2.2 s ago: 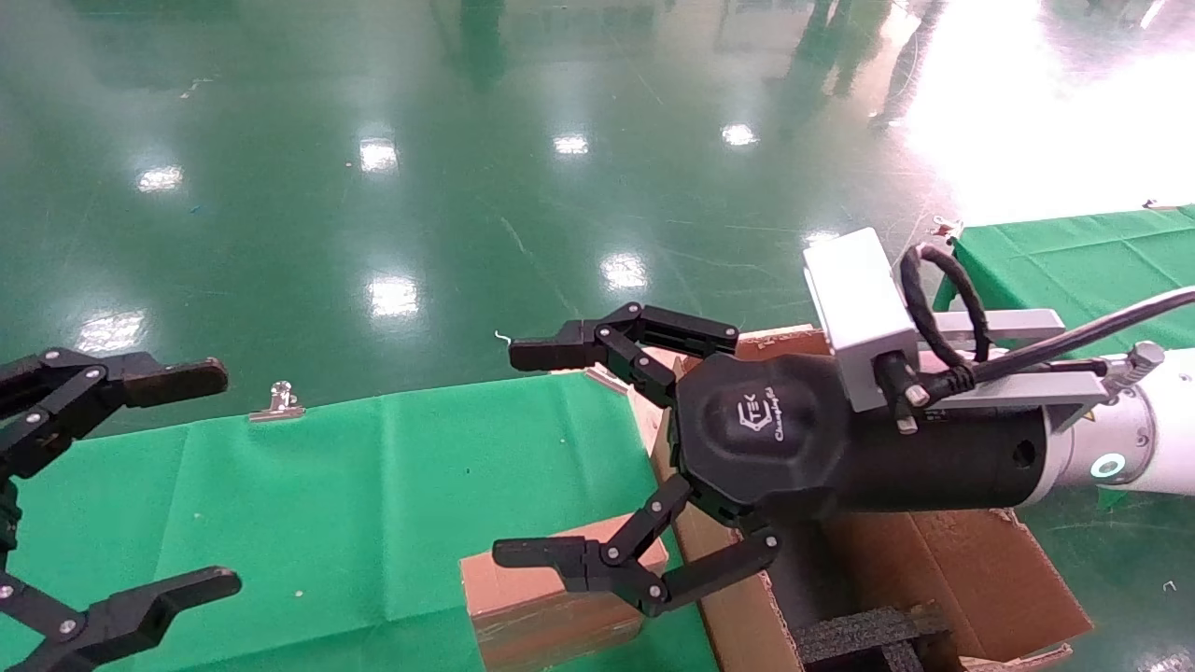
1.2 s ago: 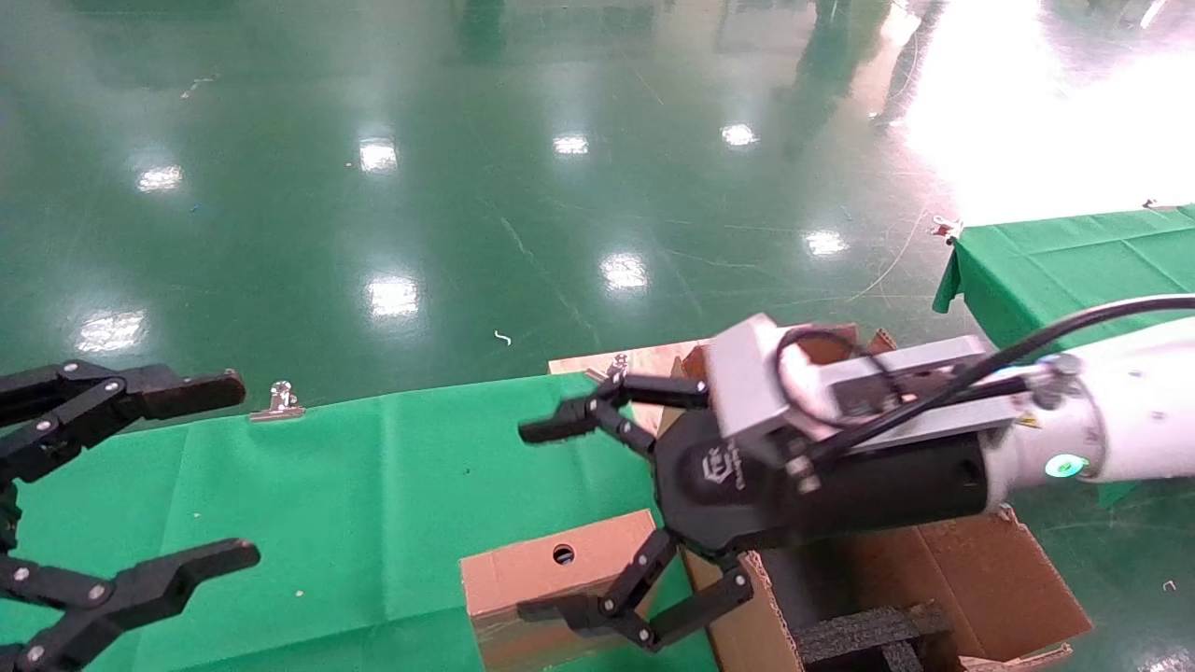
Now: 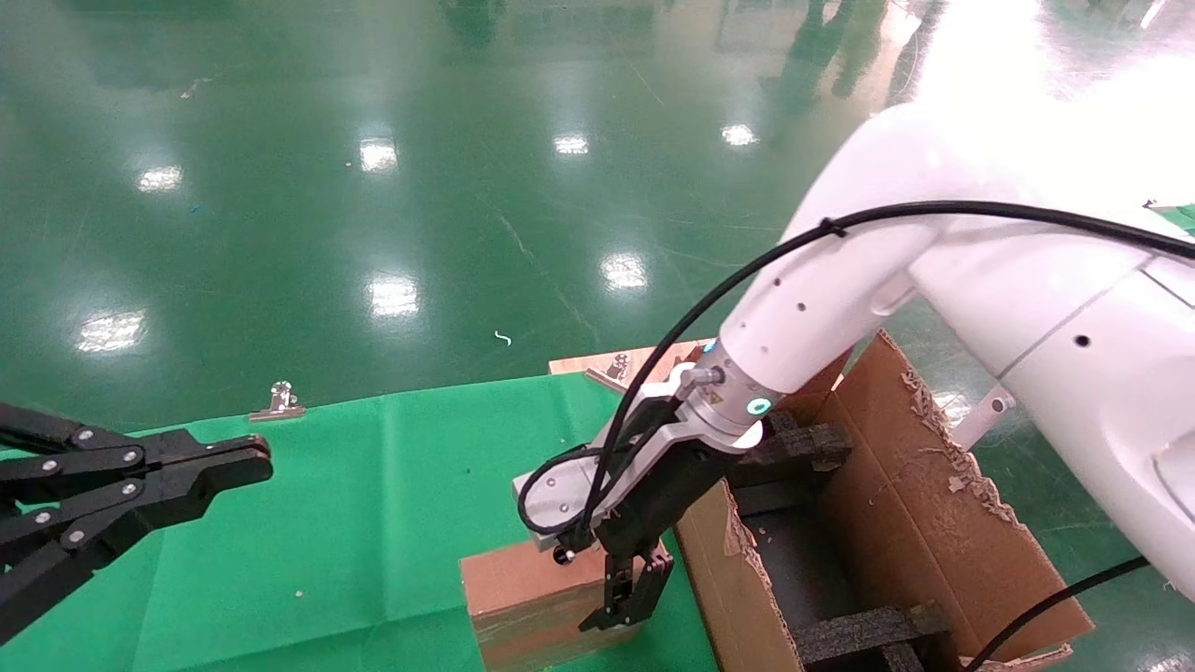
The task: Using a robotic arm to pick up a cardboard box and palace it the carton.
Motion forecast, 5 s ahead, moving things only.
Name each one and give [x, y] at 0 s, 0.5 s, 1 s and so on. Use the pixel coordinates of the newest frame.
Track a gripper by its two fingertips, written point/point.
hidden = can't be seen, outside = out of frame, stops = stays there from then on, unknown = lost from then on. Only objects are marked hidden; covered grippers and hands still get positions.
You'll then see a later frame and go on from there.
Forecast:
small brown cardboard box: [562, 595] [562, 595] [562, 595] [563, 598] [562, 542] [558, 395] [586, 315] [697, 330] [851, 379] [964, 431] [950, 416]
robot's left gripper: [94, 550]/[93, 535] [94, 548]/[93, 536] [92, 567]/[88, 519] [74, 619]/[65, 485] [48, 660]/[39, 466] [40, 670]/[31, 462] stops
robot's right gripper: [563, 624]/[523, 541] [565, 619]/[520, 541] [562, 618]/[520, 544] [554, 613]/[524, 558] [543, 581]/[528, 553] [537, 412]/[524, 385] [562, 306]/[550, 277] [730, 290]/[722, 263] [865, 340]/[866, 315] [914, 389]/[926, 372] [915, 391]/[928, 377]

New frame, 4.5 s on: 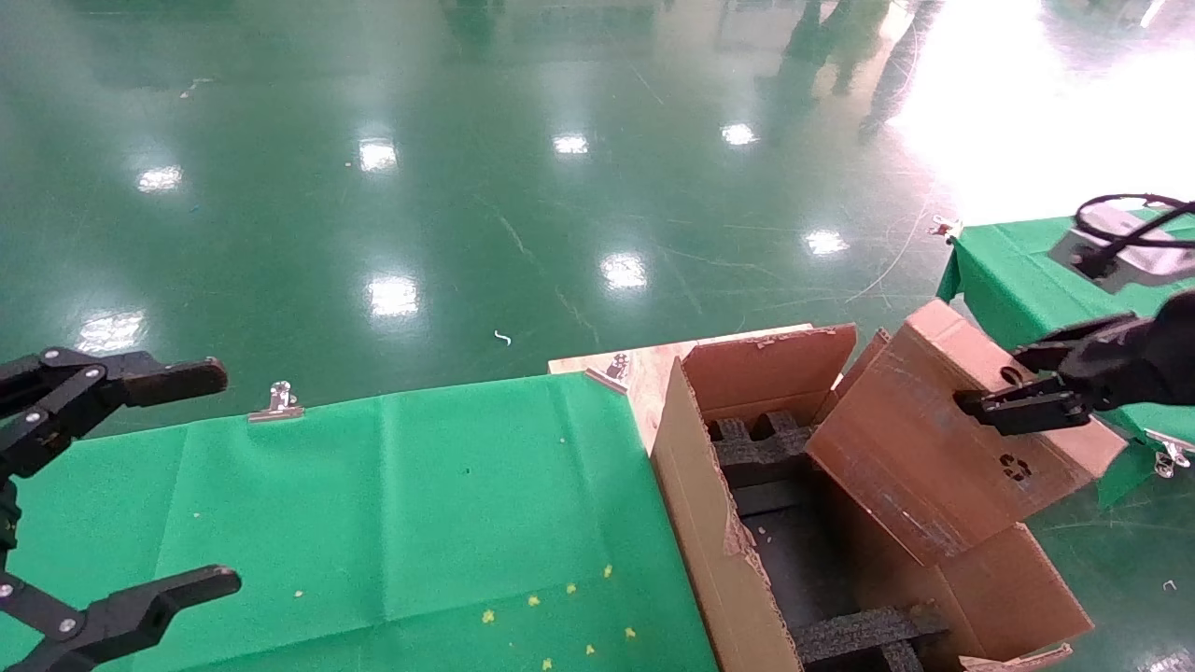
small brown cardboard box: [964, 431] [950, 416] [932, 429] [960, 446] [965, 467] [952, 483] [937, 492] [926, 502] [917, 513] [907, 525] [898, 534]
robot's right gripper: [914, 389]/[926, 372] [915, 391]/[928, 377] [911, 396]/[925, 384] [923, 407]/[941, 398] [922, 422]/[941, 415] [911, 443]/[930, 436] [899, 452]/[918, 445] [888, 471]/[905, 465] [879, 494]/[895, 488] [872, 510]/[885, 505] [860, 527]/[873, 522]

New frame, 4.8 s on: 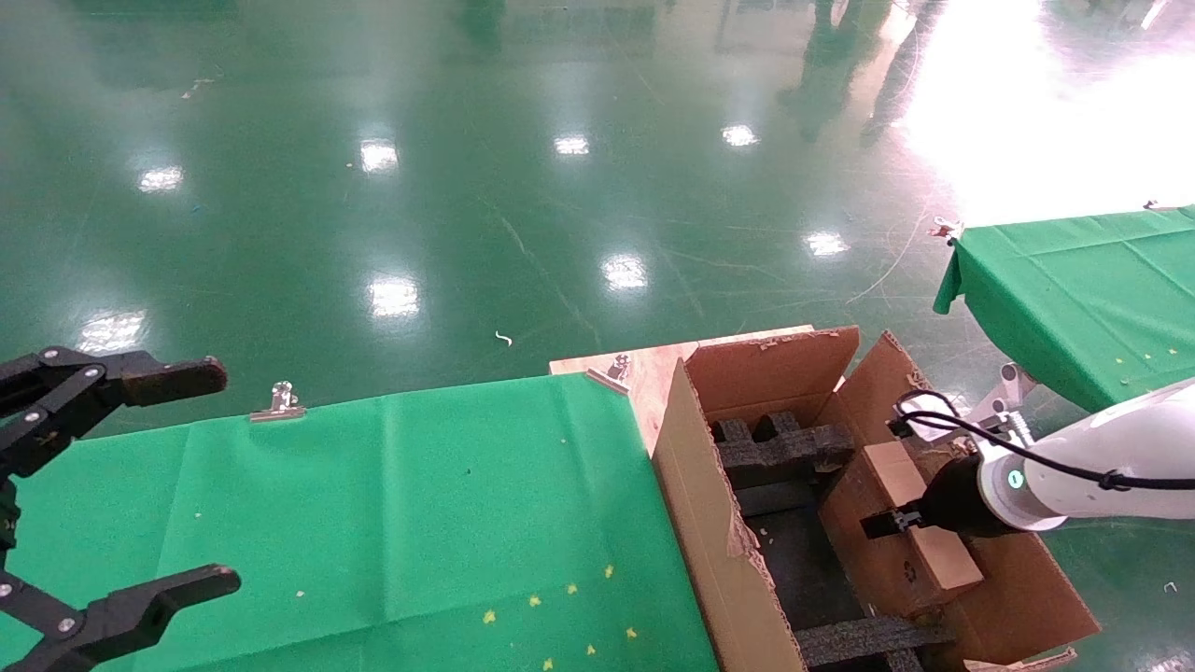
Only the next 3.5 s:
small brown cardboard box: [900, 532] [894, 538] [893, 538] [874, 534] [853, 545] stops
robot's right gripper: [865, 521]/[877, 516] [858, 530]/[870, 524] [854, 528]/[873, 520] [841, 509]/[878, 493] [781, 415]/[833, 394] [648, 372]/[701, 345] [606, 382]/[658, 350] [539, 425]/[584, 372]

